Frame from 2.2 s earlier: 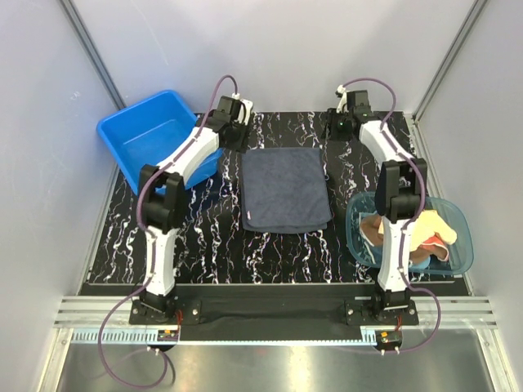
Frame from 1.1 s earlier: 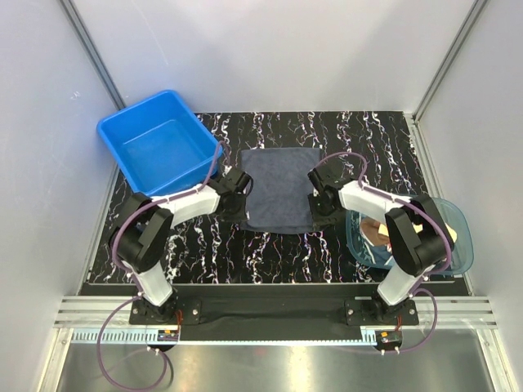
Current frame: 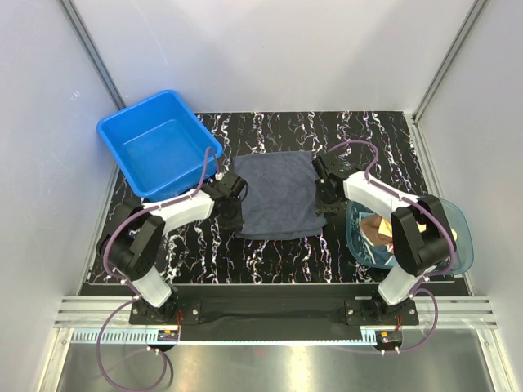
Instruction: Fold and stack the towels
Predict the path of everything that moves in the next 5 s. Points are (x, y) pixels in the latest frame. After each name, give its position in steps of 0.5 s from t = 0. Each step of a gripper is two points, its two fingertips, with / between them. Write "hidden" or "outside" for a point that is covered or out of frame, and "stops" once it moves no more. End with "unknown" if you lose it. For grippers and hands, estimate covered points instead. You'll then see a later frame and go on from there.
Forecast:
dark blue-grey towel: (276, 196) (276, 196) (276, 196) (277, 195) (277, 195) (277, 195) (277, 195) (276, 195) (275, 198) (274, 205) (273, 208)
robot's left gripper: (236, 228)/(241, 228) (239, 229)/(239, 229) (238, 229)/(238, 229) (238, 229)/(238, 229) (237, 228)/(237, 228) (237, 228)/(237, 228) (238, 228)/(238, 228) (236, 224)/(236, 224) (230, 231)/(230, 231) (232, 233)/(232, 233) (226, 252)/(226, 252)
robot's right gripper: (319, 215)/(324, 215) (321, 223)/(326, 224) (322, 223)/(328, 224) (326, 224)/(326, 224) (327, 221)/(327, 221) (326, 221)/(327, 221) (326, 221)/(327, 221) (326, 214)/(326, 214) (328, 227)/(328, 227) (327, 227)/(327, 227) (327, 241)/(327, 241)

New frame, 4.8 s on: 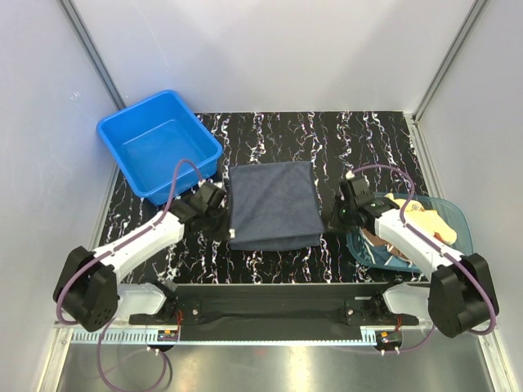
dark blue-grey towel: (274, 205) (273, 215) (273, 216) (273, 216) stops
robot's left gripper: (229, 237)/(229, 237) (225, 256)/(227, 255) (228, 222)/(239, 222) (238, 186)/(250, 188) (234, 179)/(244, 183) (231, 173)/(240, 178) (233, 175)/(241, 180) (234, 177)/(242, 183) (235, 178)/(241, 182) (234, 175)/(242, 180) (238, 177)/(238, 177)
robot's right gripper: (327, 229)/(327, 229) (325, 246)/(325, 246) (320, 227)/(323, 228) (313, 244)/(314, 244) (318, 252)/(318, 252) (306, 195)/(314, 197) (313, 171)/(320, 172) (308, 174)/(314, 174) (315, 176)/(315, 176) stops

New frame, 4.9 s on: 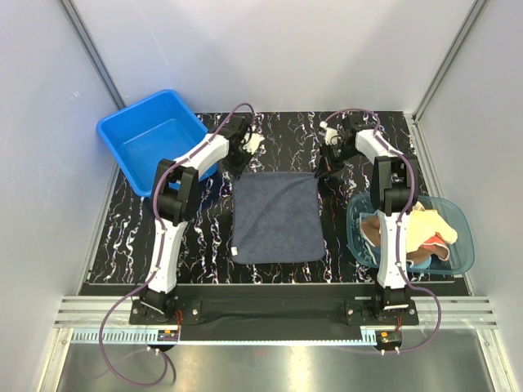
dark blue-grey towel: (277, 218) (278, 212) (285, 177) (289, 157) (285, 190) (281, 183) stops
robot's left gripper: (238, 177)/(238, 178) (239, 168)/(239, 168) (232, 112)/(232, 112) (229, 137)/(229, 137) (242, 142)/(242, 142) (229, 135)/(245, 146) (220, 143)/(240, 151) (234, 202)/(245, 205) (235, 223)/(243, 224) (239, 205)/(246, 205) (236, 211)/(243, 211)
robot's right gripper: (316, 177)/(316, 177) (324, 169)/(324, 169) (344, 106)/(344, 106) (356, 130)/(356, 130) (330, 149)/(330, 149) (322, 139)/(330, 138) (317, 144)/(328, 145) (308, 178)/(317, 179) (314, 180)/(322, 180) (320, 189)/(325, 190) (322, 210)/(328, 211)

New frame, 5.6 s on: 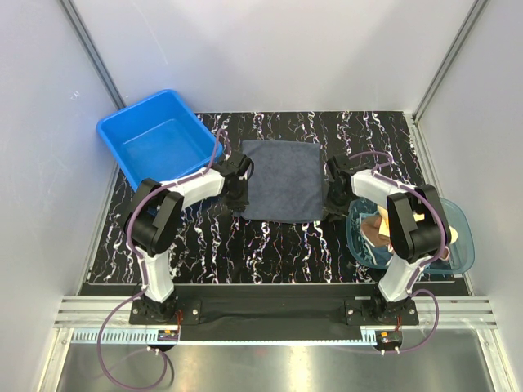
dark blue-grey towel: (279, 180) (279, 181) (279, 181) (279, 181) (278, 181) (275, 183) (272, 185) (267, 189) stops
robot's left gripper: (242, 210)/(244, 210) (237, 212)/(245, 212) (237, 214)/(243, 213) (242, 211)/(242, 211) (242, 190)/(242, 190) (228, 210)/(228, 210) (227, 205)/(227, 205) (219, 219)/(224, 218) (212, 219)/(224, 218) (219, 222)/(222, 222) (215, 222)/(227, 220)
robot's right gripper: (325, 218)/(329, 219) (323, 215)/(327, 217) (323, 215)/(323, 215) (323, 214)/(323, 214) (321, 199)/(321, 199) (317, 219)/(317, 219) (305, 208)/(305, 208) (303, 223)/(303, 223) (302, 223)/(306, 226) (306, 223)/(312, 226) (307, 225)/(313, 228)

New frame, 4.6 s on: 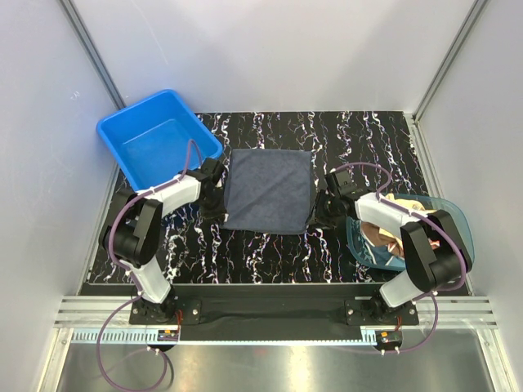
dark blue-grey towel: (268, 192) (268, 192) (268, 192) (271, 191) (274, 190) (280, 180) (295, 124) (288, 176) (276, 212) stops
robot's left gripper: (219, 222)/(223, 222) (215, 222)/(227, 220) (220, 222)/(229, 220) (226, 220)/(226, 220) (227, 220)/(227, 220) (238, 181)/(238, 181) (251, 78)/(251, 78) (247, 177)/(247, 177) (223, 243)/(230, 240) (234, 179)/(244, 179) (246, 162)/(255, 166)
robot's right gripper: (307, 223)/(312, 225) (307, 226)/(313, 229) (302, 225)/(309, 228) (301, 224)/(308, 228) (302, 227)/(302, 227) (316, 196)/(316, 196) (332, 69)/(332, 69) (331, 184)/(331, 184) (315, 246)/(321, 247) (308, 199)/(317, 199) (311, 174)/(321, 173)

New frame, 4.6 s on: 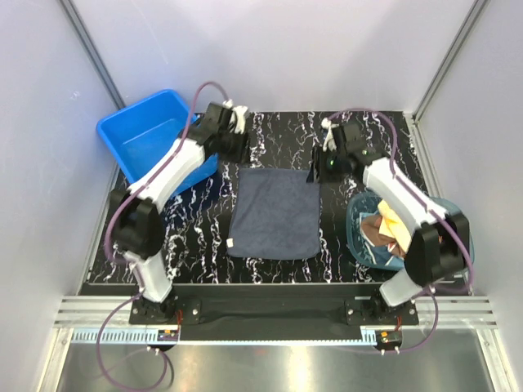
dark blue-grey towel: (276, 215) (276, 215) (276, 215) (276, 215) (276, 215) (276, 214) (277, 198) (281, 159) (286, 153) (288, 168) (285, 179)
robot's left gripper: (240, 160)/(250, 162) (242, 167)/(251, 171) (237, 161)/(245, 166) (238, 164)/(245, 169) (238, 166)/(246, 172) (240, 170)/(244, 172) (243, 165)/(243, 165) (237, 109)/(237, 109) (233, 112)/(233, 112) (242, 132)/(242, 132) (243, 151)/(243, 151)
robot's right gripper: (308, 181)/(317, 181) (311, 173)/(321, 171) (317, 175)/(325, 172) (316, 177)/(322, 175) (318, 178)/(322, 177) (317, 176)/(320, 175) (319, 171)/(319, 171) (335, 112)/(335, 112) (344, 117)/(344, 117) (337, 131)/(337, 131) (324, 146)/(324, 146)

